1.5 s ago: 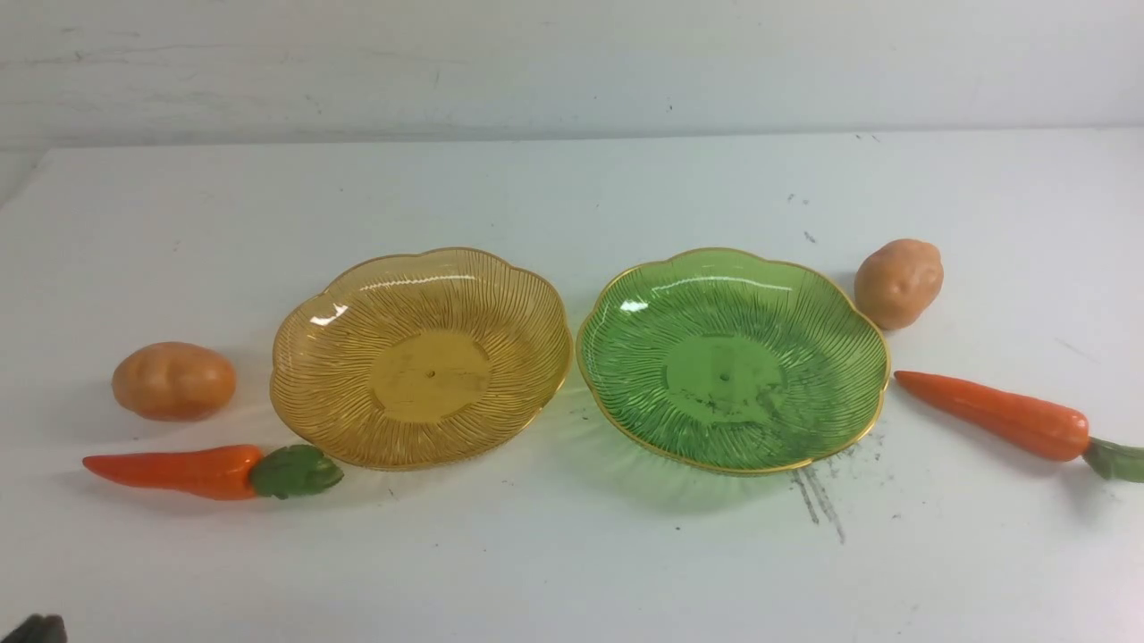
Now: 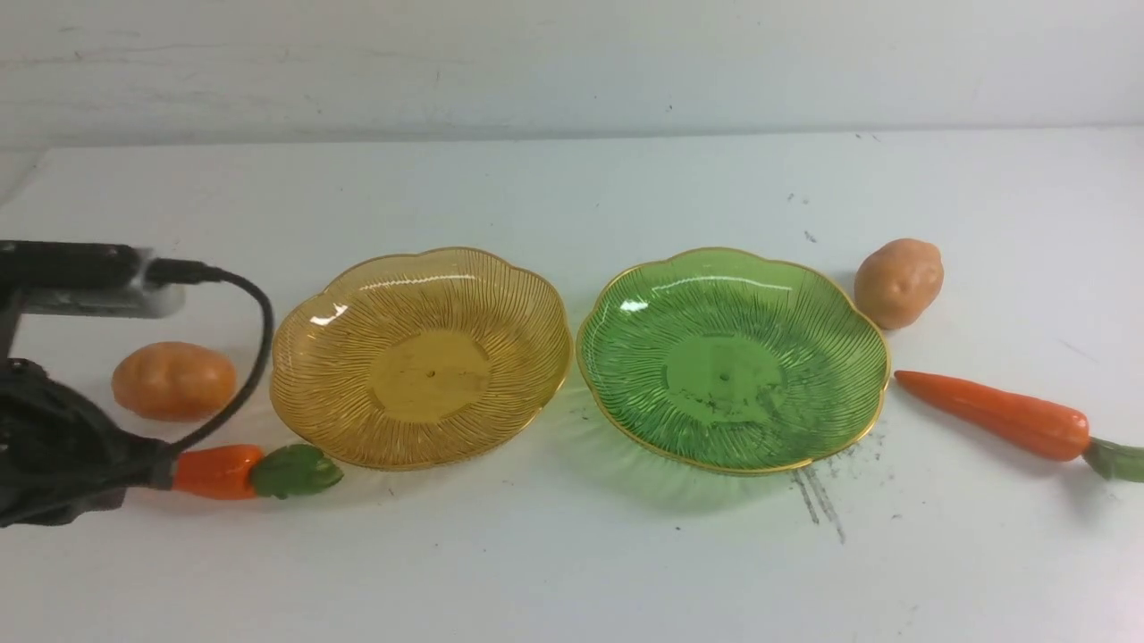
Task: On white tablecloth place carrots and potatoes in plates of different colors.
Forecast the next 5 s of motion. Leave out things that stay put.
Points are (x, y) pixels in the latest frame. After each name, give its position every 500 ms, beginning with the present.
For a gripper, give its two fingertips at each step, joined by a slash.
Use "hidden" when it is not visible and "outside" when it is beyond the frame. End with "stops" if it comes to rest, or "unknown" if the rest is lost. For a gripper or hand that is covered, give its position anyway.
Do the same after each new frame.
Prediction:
orange carrot with green leaves: (214, 472) (214, 472) (214, 472) (202, 484) (231, 438) (353, 276) (446, 323) (443, 351) stops
orange carrot with green leaves: (1024, 422) (1024, 422) (1024, 422) (1024, 422) (1024, 422) (1024, 422) (1024, 422) (1024, 422) (1024, 422) (1024, 422) (1056, 397)
robot's left gripper: (111, 486)/(111, 486) (188, 438)/(189, 438) (213, 444)/(244, 461) (231, 448)/(269, 510) (197, 480)/(224, 510) (349, 254)/(391, 268) (474, 281)/(517, 306) (399, 278)/(420, 286) (380, 176)/(380, 176) (334, 382)/(334, 382) (337, 384)/(337, 384)
robot's right gripper: outside outside outside outside outside (1070, 628)/(1070, 628) outside outside (1092, 323)/(1094, 322) (980, 400)/(1047, 377) (1006, 449)/(1042, 439)

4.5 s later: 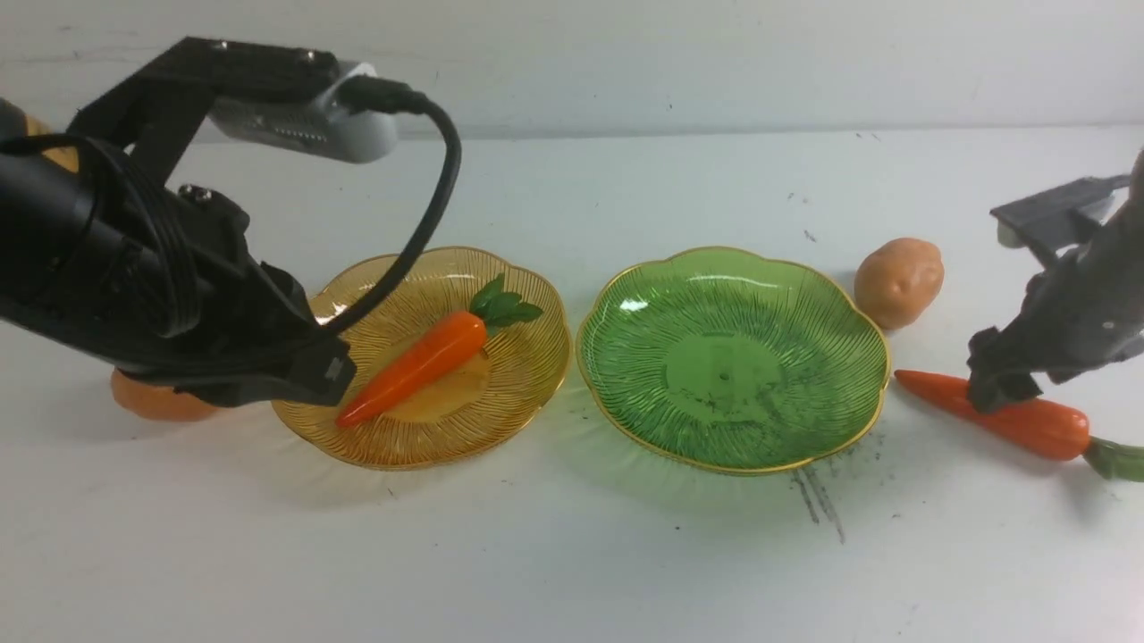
orange carrot with green leaves: (1024, 422) (1056, 397) (800, 322) (546, 312) (456, 351) (474, 358) (484, 363) stops
brown potato: (897, 282) (897, 282) (897, 282) (897, 282) (897, 282) (897, 282) (897, 282) (895, 281) (873, 284) (825, 293) (795, 305)
robot's left gripper: (334, 382)/(334, 382) (337, 384)/(337, 384) (325, 376)/(325, 376) (320, 383)/(320, 383) (320, 386)/(320, 386) (317, 389)/(317, 389) (288, 398)/(288, 398) (287, 397)/(287, 397) (287, 397)/(287, 397) (229, 392)/(229, 392) (195, 392)/(195, 392)
robot's right gripper: (980, 400)/(1047, 377) (1006, 449)/(1042, 439) (780, 222)/(820, 227) (458, 290)/(493, 300) (403, 264)/(471, 298) (784, 51)/(787, 52) (888, 176)/(925, 181) (856, 250)/(937, 270) (856, 261)/(926, 277) (781, 146)/(853, 162) (760, 298)/(838, 303)

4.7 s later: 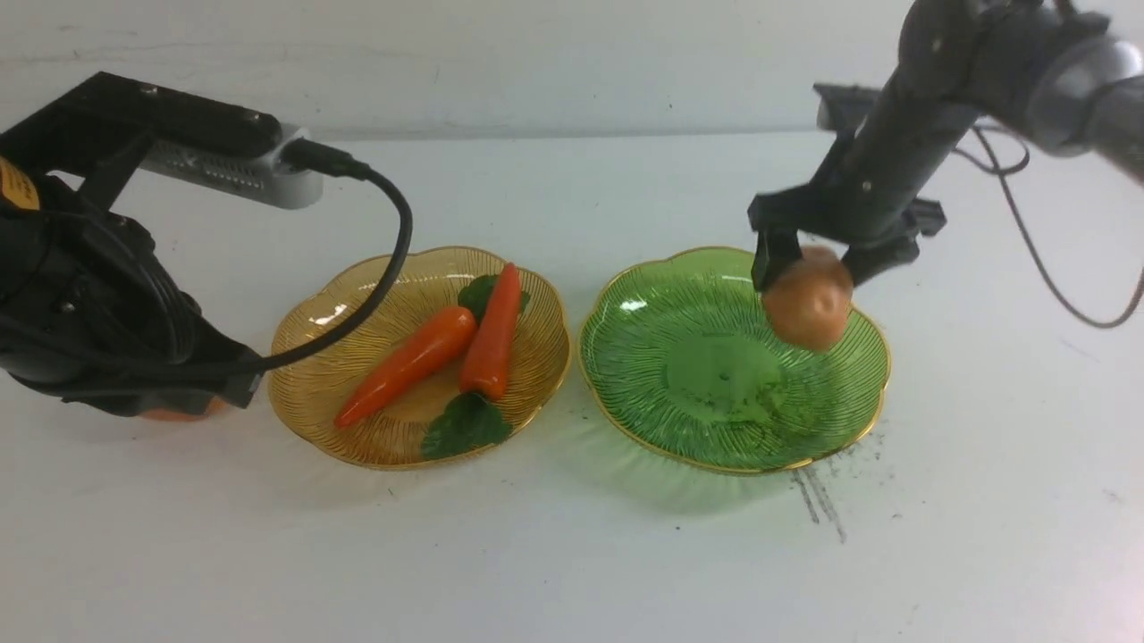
brown potato: (806, 296) (787, 311) (782, 331) (813, 363) (804, 358) (794, 354) (785, 351) stops
brown potato: (173, 380) (173, 380) (173, 380) (173, 380) (173, 380) (165, 379) (145, 366) (397, 327) (657, 297) (681, 329) (683, 318)
robot's left gripper: (202, 391)/(202, 391) (166, 386)/(167, 386) (57, 360)/(59, 360) (110, 326)/(132, 321) (92, 389)/(185, 348) (112, 400)/(197, 349) (129, 411)/(200, 372) (319, 201)/(382, 174) (660, 315)/(721, 341) (655, 341)/(730, 373) (577, 128)/(577, 128)
robot's right gripper: (759, 274)/(831, 278) (763, 267)/(845, 273) (832, 128)/(884, 131) (1060, 184)/(1060, 184) (1042, 305)/(1042, 305) (1034, 304)/(1034, 304) (1034, 304)/(1034, 304) (1034, 304)/(1034, 304) (1034, 304)/(1034, 304) (1035, 304)/(1035, 304) outside

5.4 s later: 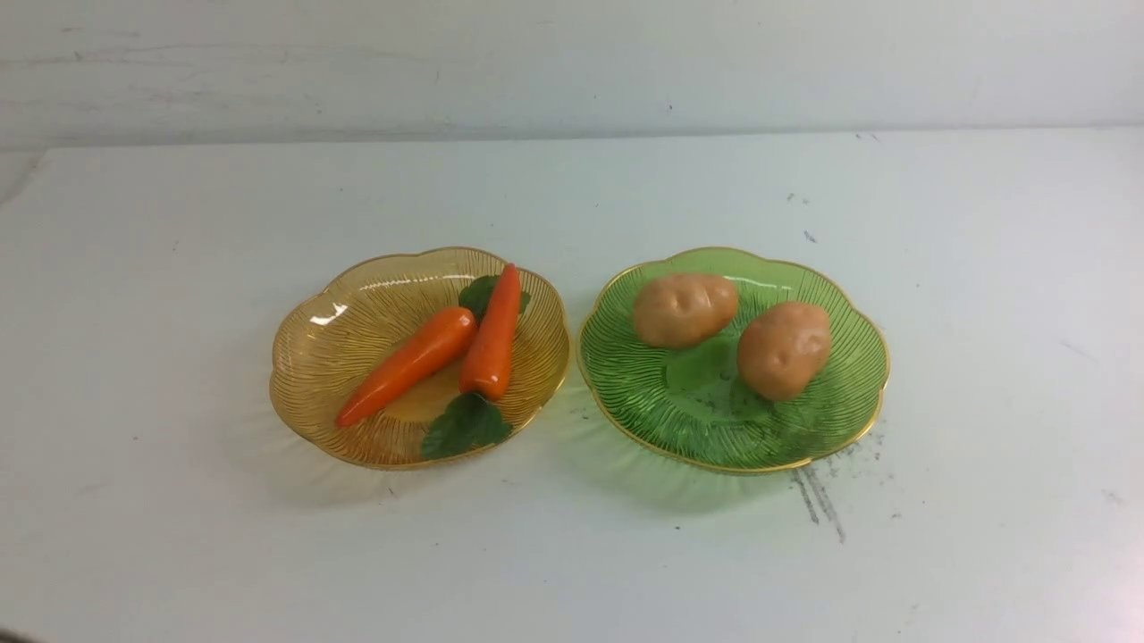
robot's left gripper: outside (47, 374)/(47, 374) outside outside outside outside outside stops

